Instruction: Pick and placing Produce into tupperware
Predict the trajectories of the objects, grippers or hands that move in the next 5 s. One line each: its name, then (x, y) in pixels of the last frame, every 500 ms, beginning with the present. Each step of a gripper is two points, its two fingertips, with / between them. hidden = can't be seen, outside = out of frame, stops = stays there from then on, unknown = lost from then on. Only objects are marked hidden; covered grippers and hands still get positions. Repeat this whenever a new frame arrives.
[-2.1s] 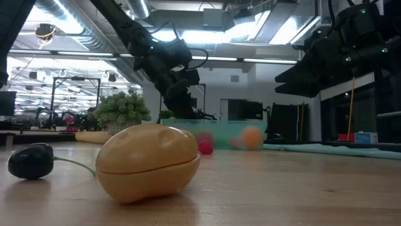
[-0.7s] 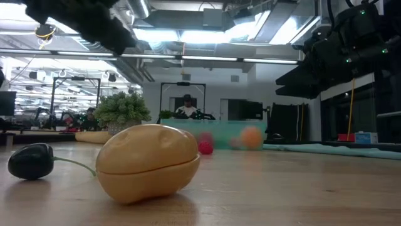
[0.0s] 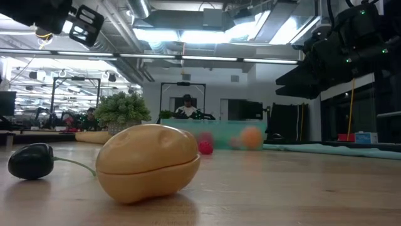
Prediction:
robot's left gripper: (49, 11)/(45, 8) (78, 26)/(72, 22) (53, 13)/(50, 11) (47, 19)/(40, 14) (40, 16)/(21, 4) (55, 21)/(27, 4) (91, 34)/(44, 8) (85, 115)/(39, 109) (79, 134)/(35, 131) (78, 141)/(35, 140) (71, 150)/(22, 152)

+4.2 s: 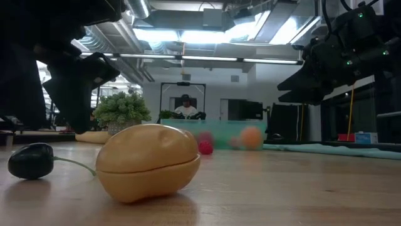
dark cherry with green stem: (31, 161) (35, 160) (39, 159) (43, 158) (44, 158) (45, 158) (47, 158) (46, 143) (43, 119) (85, 61) (104, 51)
robot's left gripper: (82, 130)/(40, 126) (73, 150)/(27, 152) (71, 150)/(21, 153) (63, 156)/(15, 160) (71, 155)/(28, 159) (72, 164)/(31, 173) (71, 167)/(30, 175) (64, 168)/(40, 174) (60, 134)/(38, 135) (102, 57)/(91, 53) (114, 51)/(104, 47)

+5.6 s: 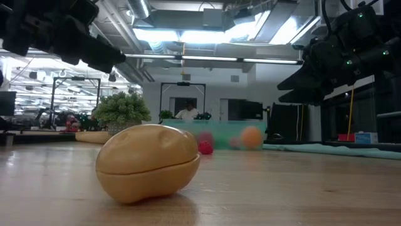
dark cherry with green stem: (113, 58) (129, 58) (134, 60) (145, 58) (167, 68) (190, 78) (201, 86) (192, 92) (190, 100) (194, 117) hidden
robot's left gripper: (123, 57)/(115, 53) (143, 59)/(140, 56) (145, 64)/(144, 61) (156, 60)/(156, 57) (185, 66)/(186, 63) (210, 71)/(211, 69) (205, 96)/(207, 95) (193, 98)/(194, 96) (192, 99)/(193, 98) (199, 124)/(200, 123) (201, 132)/(203, 131)

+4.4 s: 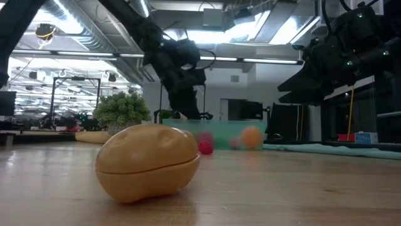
robot's left gripper: (198, 121)/(199, 120) (202, 132)/(203, 131) (201, 128)/(203, 127) (210, 101)/(211, 99) (196, 68)/(196, 66) (153, 41)/(151, 39) (117, 43)/(114, 41) (90, 46)/(80, 41) stops
robot's right gripper: (277, 89)/(278, 101) (278, 91)/(278, 102) (278, 91)/(278, 102) (279, 94)/(280, 105) (279, 98)/(280, 108) (273, 91)/(274, 102) (267, 69)/(265, 81) (260, 88)/(254, 96) (247, 109)/(242, 112) (238, 104)/(234, 107) (222, 112)/(221, 114)

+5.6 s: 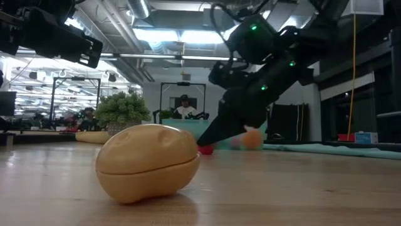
red raspberry: (206, 148) (206, 148) (206, 148) (206, 148) (206, 148) (206, 148) (206, 148) (207, 138) (212, 105) (230, 73) (255, 74)
robot's left gripper: (87, 45)/(80, 42) (86, 44)/(82, 43) (84, 43)/(84, 43) (86, 44)/(83, 43) (87, 44)/(81, 42) (85, 44)/(83, 43) (85, 44)/(83, 43) (86, 44)/(82, 43) (84, 44)/(84, 43) (87, 45)/(83, 43) (89, 46)/(89, 46)
robot's right gripper: (197, 142)/(201, 139) (200, 153)/(204, 149) (200, 152)/(204, 150) (200, 151)/(204, 150) (198, 149)/(202, 148) (195, 155)/(200, 153) (197, 155)/(200, 154) (197, 153)/(199, 153) (204, 109)/(205, 110) (222, 74)/(224, 76) (247, 75)/(248, 77)

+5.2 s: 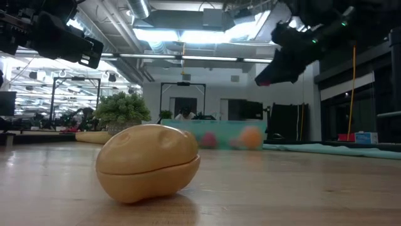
red raspberry: (264, 80) (270, 73) (266, 75) (250, 79) (238, 83) (235, 83) (235, 85) (234, 104) (233, 126) (235, 134) (234, 141)
robot's right gripper: (255, 81)/(256, 84) (261, 68)/(261, 72) (259, 76)/(260, 79) (246, 79)/(248, 81) (229, 84)/(232, 86) (226, 83)/(230, 86) (229, 83)/(232, 85) (225, 105)/(229, 107) (226, 125)/(230, 125) (227, 131)/(231, 132) (224, 127)/(232, 128)

